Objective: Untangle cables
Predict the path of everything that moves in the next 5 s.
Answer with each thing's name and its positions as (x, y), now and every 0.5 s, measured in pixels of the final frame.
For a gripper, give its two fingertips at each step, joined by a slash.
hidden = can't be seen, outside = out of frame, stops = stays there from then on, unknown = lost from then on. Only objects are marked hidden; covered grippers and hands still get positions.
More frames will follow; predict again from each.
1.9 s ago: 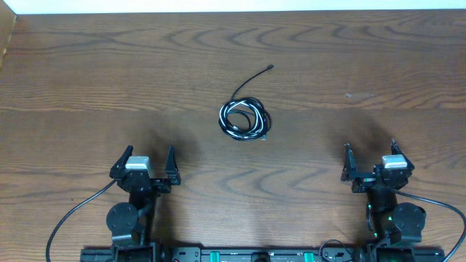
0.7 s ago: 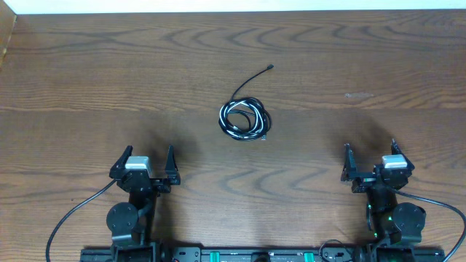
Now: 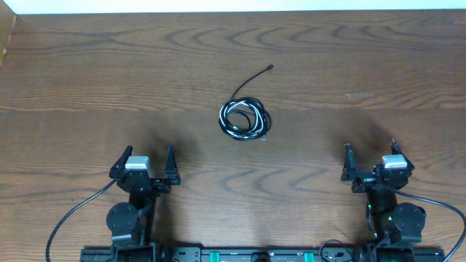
robot's left gripper: (134, 147)/(172, 148) (134, 147)/(172, 148) (134, 147)/(172, 148) (134, 147)/(172, 148) (138, 149)/(174, 150) (142, 120)/(179, 125) (147, 111)/(183, 116) (146, 109)/(182, 114) (139, 95)/(177, 96) (159, 84)/(194, 85) (191, 95)/(213, 92)
robot's right gripper: (348, 147)/(389, 144) (348, 147)/(389, 144) (348, 147)/(389, 144) (347, 147)/(390, 143) (343, 149)/(385, 142) (339, 149)/(378, 142) (337, 137)/(375, 128) (329, 133)/(365, 123) (330, 120)/(365, 113) (328, 105)/(362, 98) (328, 105)/(355, 99)

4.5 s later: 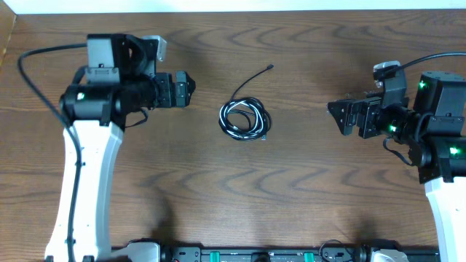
black cable: (246, 116) (246, 116) (246, 116) (246, 116) (246, 116) (247, 116) (247, 116) (246, 113) (240, 105) (235, 97) (243, 103)
white cable: (242, 119) (242, 119) (242, 119) (242, 119) (242, 119) (243, 119) (244, 119) (243, 116) (236, 107) (230, 98) (242, 99)
robot's left gripper: (159, 84)/(194, 85) (191, 95)/(213, 92) (205, 109)/(222, 107) (208, 116)/(223, 114) (208, 117)/(223, 115) (209, 118)/(223, 116) (216, 119)/(229, 117) (219, 118)/(229, 117) (225, 117)/(227, 116) (220, 91)/(222, 90) (238, 90)/(239, 89)
robot's right gripper: (328, 105)/(362, 98) (328, 105)/(355, 99) (328, 105)/(354, 99) (328, 107)/(354, 101) (327, 108)/(352, 104) (327, 108)/(353, 104) (327, 108)/(353, 104) (326, 109)/(353, 104) (327, 109)/(354, 104) (325, 103)/(351, 98) (298, 95)/(319, 87)

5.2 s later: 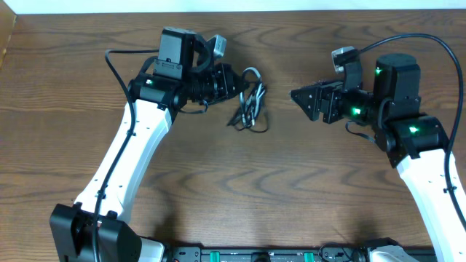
black cable: (250, 106) (263, 97) (257, 90) (258, 65) (258, 69) (244, 78) (229, 87) (238, 96) (241, 91) (216, 86) (195, 115)
white cable: (251, 100) (264, 88) (259, 86) (264, 62) (264, 66) (246, 74) (228, 82) (237, 94) (249, 88) (239, 81) (253, 88)
robot's left gripper: (249, 83)/(250, 82) (261, 73)/(261, 73) (261, 72)/(262, 72) (263, 20)/(264, 20) (266, 33)/(266, 33) (246, 56)/(247, 55) (236, 47)/(237, 46) (246, 54)/(247, 53) (243, 52)/(244, 51) (168, 45)/(169, 44) (167, 66)/(168, 66)
robot's right gripper: (292, 93)/(312, 87) (293, 80)/(310, 78) (278, 78)/(292, 80) (279, 79)/(293, 82) (277, 77)/(292, 78) (282, 82)/(298, 84) (275, 80)/(292, 81) (249, 72)/(266, 71) (258, 78)/(271, 81) (296, 99)/(297, 99) (315, 99)/(315, 99)

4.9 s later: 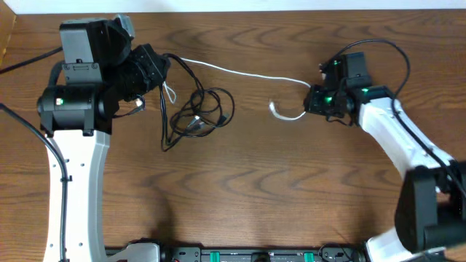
black cable: (194, 109) (199, 136) (201, 147) stops
white cable: (250, 82) (268, 114) (278, 110) (282, 81) (322, 66) (345, 90) (322, 124) (299, 141) (299, 141) (305, 140) (328, 137)
robot's left gripper: (166, 62)/(167, 62) (168, 87)/(172, 85) (174, 93)/(178, 92) (173, 91)/(177, 89) stops
robot's right gripper: (306, 101)/(306, 101) (344, 100)/(344, 100) (352, 20)/(352, 20) outside outside outside (375, 72)/(376, 73) (311, 81)/(328, 79) (245, 125)/(265, 124) (266, 129)/(266, 129) (324, 106)/(327, 106)

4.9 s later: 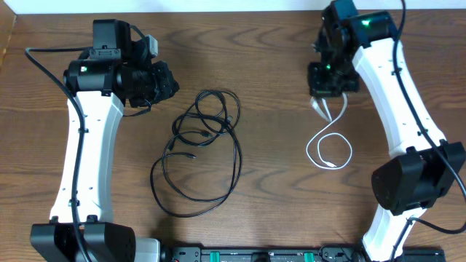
white cable: (328, 135) (324, 145) (320, 156) (316, 155) (357, 81) hidden (459, 17) (459, 24) (457, 36) (455, 48) hidden
robot's right gripper: (318, 98)/(318, 98) (323, 135)/(336, 135) (311, 146)/(327, 146) (317, 152)/(318, 152) (355, 62)/(355, 62) outside outside (462, 37)/(463, 38) (442, 52)/outside outside outside

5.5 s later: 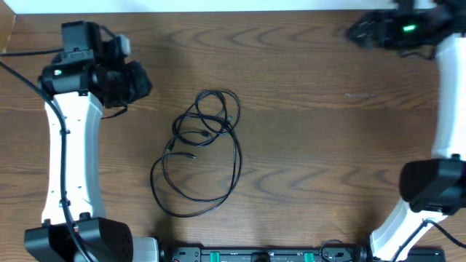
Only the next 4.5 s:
black cable: (201, 147) (201, 147) (201, 147) (201, 147) (201, 147) (201, 147) (200, 148) (215, 143) (258, 114) (272, 104)
robot's left gripper: (144, 88)/(148, 86) (124, 93)/(128, 90) (124, 93)/(128, 91) (124, 93)/(128, 91) (124, 94)/(128, 91) (124, 94)/(128, 91) (124, 94)/(128, 91) (130, 95)/(134, 93) (165, 88)/(172, 85) (215, 74)/(229, 76)
robot's right gripper: (335, 39)/(359, 40) (239, 110)/(258, 106) (231, 126)/(249, 122) (231, 126)/(249, 123) (227, 126)/(244, 122) (221, 130)/(231, 127) (221, 132)/(226, 131) (226, 115)/(226, 115) (275, 49)/(275, 49) (283, 47)/(283, 47)

